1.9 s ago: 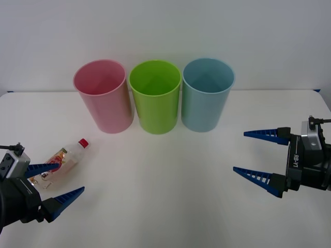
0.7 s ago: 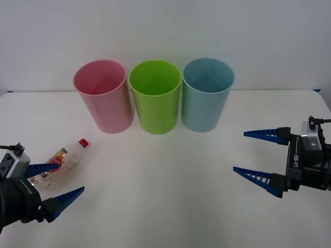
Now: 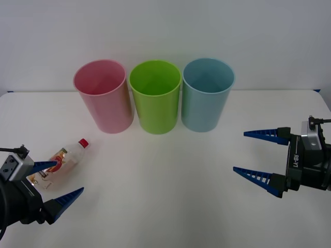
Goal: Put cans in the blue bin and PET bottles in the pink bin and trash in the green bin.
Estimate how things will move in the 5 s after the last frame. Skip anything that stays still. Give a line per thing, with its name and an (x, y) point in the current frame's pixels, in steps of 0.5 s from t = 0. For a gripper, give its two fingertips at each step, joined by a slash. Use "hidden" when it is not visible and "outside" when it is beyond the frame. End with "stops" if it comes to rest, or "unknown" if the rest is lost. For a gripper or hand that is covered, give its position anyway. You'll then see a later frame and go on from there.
clear plastic bottle with red cap: (59, 165) (59, 165) (59, 165) (59, 165) (59, 165) (59, 165) (59, 165) (59, 164) (60, 159) (61, 153) (58, 142)
robot's left gripper: (82, 190)/(58, 166) (63, 182)/(35, 161) (56, 164)/(27, 148) (55, 161)/(28, 146) (57, 168)/(31, 153) (59, 172)/(34, 156) (62, 174)/(38, 159) (66, 173)/(46, 160) (59, 167)/(55, 164) (63, 161)/(58, 158) (65, 150)/(60, 148)

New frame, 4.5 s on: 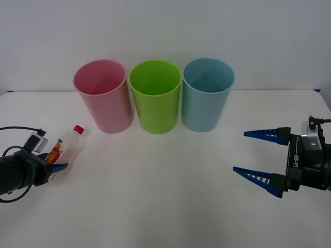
clear plastic bottle with red cap: (61, 154) (59, 143) (56, 132) (52, 112) (49, 69) (49, 38) (62, 27) (75, 26) (82, 34) (105, 91) (105, 97)
robot's left gripper: (62, 162)/(58, 159) (66, 150)/(61, 148) (56, 152)/(51, 149) (60, 122)/(56, 120) (62, 82)/(58, 81) (58, 40)/(53, 40) (73, 29)/(68, 29) (86, 30)/(81, 30) (90, 32)/(82, 32) (98, 33)/(70, 31) (98, 34)/(71, 33)

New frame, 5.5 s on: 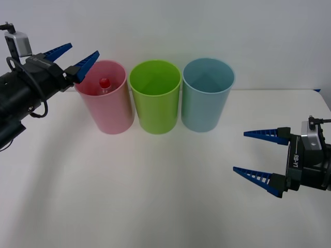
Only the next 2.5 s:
robot's left gripper: (96, 53)/(71, 45) (72, 106)/(50, 88) (61, 162)/(43, 139) (64, 193)/(46, 168) (64, 209)/(45, 184) (65, 207)/(45, 183)

